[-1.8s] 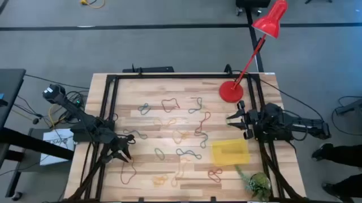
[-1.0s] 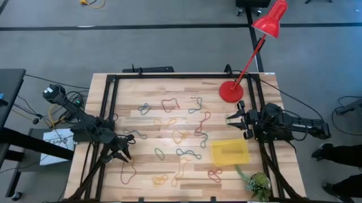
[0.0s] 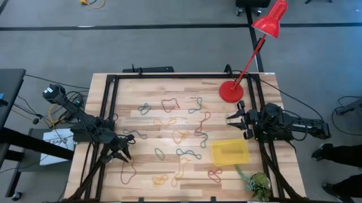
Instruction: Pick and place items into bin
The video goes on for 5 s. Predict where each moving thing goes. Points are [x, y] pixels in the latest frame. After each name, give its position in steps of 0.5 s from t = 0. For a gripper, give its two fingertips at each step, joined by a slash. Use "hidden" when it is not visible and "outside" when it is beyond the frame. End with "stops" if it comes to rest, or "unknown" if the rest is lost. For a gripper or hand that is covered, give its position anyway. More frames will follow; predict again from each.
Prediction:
robot's left gripper: [130, 160]/[128, 162] [134, 157]/[132, 159] [144, 136]/[144, 139] [147, 102]/[148, 106] [132, 63]/[134, 67] [134, 66]/[136, 69] [148, 63]/[150, 65] [131, 75]/[133, 78] [129, 85]/[131, 87] [146, 99]/[148, 101] [143, 107]/[145, 108]
robot's right gripper: [227, 124]/[226, 119] [227, 124]/[226, 119] [227, 124]/[226, 119] [227, 124]/[226, 119] [227, 124]/[226, 119] [229, 119]/[228, 114] [228, 102]/[228, 99] [202, 100]/[202, 96] [196, 102]/[198, 100] [196, 104]/[197, 102] [205, 100]/[207, 98]

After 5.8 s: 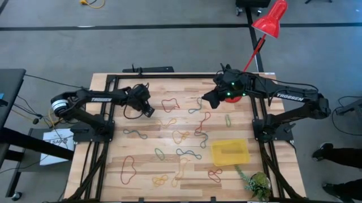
robot's left gripper: [148, 109]/[150, 110] [145, 104]/[147, 105] [145, 106]/[147, 108] [150, 109]/[150, 109] [161, 92]/[161, 92] [163, 90]/[163, 90] [163, 88]/[163, 88] [161, 87]/[161, 87] [162, 88]/[162, 88] stops
robot's right gripper: [202, 98]/[204, 96] [202, 96]/[204, 94] [202, 94]/[204, 92] [202, 93]/[204, 91] [193, 91]/[194, 88] [173, 92]/[173, 89] [161, 94]/[162, 92] [162, 95]/[163, 93] [163, 90]/[164, 88] stops

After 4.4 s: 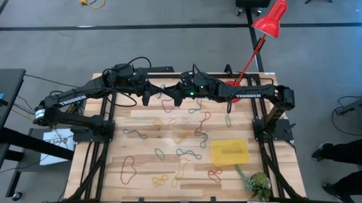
blue rubber band: [161, 91] [162, 92] [167, 94] [195, 116] hidden hidden hidden hidden [221, 153] stops
robot's right gripper: [163, 90]/[164, 88] [163, 90]/[163, 90] [167, 94]/[167, 94] [195, 117]/[195, 117] [226, 150]/[226, 150] [225, 156]/[225, 156] [221, 158]/[221, 157] [217, 153]/[221, 150] [206, 133]/[209, 131] [204, 136]/[207, 133] [204, 138]/[207, 135]

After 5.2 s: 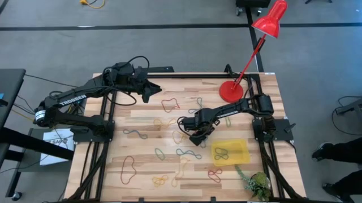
blue rubber band: [202, 139] hidden hidden hidden hidden hidden [217, 155] stops
robot's right gripper: [204, 138]/[207, 135] [206, 137]/[206, 137] [215, 135]/[215, 135] [228, 153]/[228, 153] [226, 153]/[226, 153] [218, 151]/[218, 151] [215, 150]/[217, 149] [216, 153]/[218, 152] [209, 136]/[212, 135] [202, 115]/[205, 114] [198, 110]/[201, 109]

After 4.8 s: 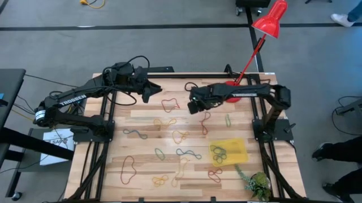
blue rubber band: hidden hidden [196, 106] [196, 106] [196, 106] hidden [191, 112] hidden hidden hidden hidden
robot's right gripper: [200, 108]/[203, 107] [198, 106]/[201, 105] [199, 105]/[202, 104] [199, 106]/[201, 105] [199, 106]/[201, 106] [195, 108]/[195, 108] [184, 110]/[184, 110] [191, 125]/[191, 125] [213, 150]/[213, 150] [231, 151]/[231, 151] [228, 150]/[228, 150]

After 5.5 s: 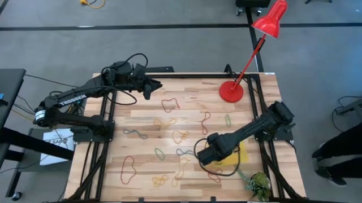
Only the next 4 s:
robot's left gripper: [161, 83]/[162, 85] [160, 83]/[162, 85] [162, 90]/[163, 93] [161, 92]/[162, 95] [161, 93]/[162, 95] [161, 92]/[162, 95] [161, 91]/[162, 94] stops
robot's right gripper: [219, 155]/[219, 155] [216, 158]/[220, 156] [200, 150]/[203, 146] [193, 152]/[195, 148] [191, 155]/[193, 152] [193, 155]/[195, 151] [193, 154]/[194, 152] [192, 152]/[192, 152] [191, 147]/[191, 147]

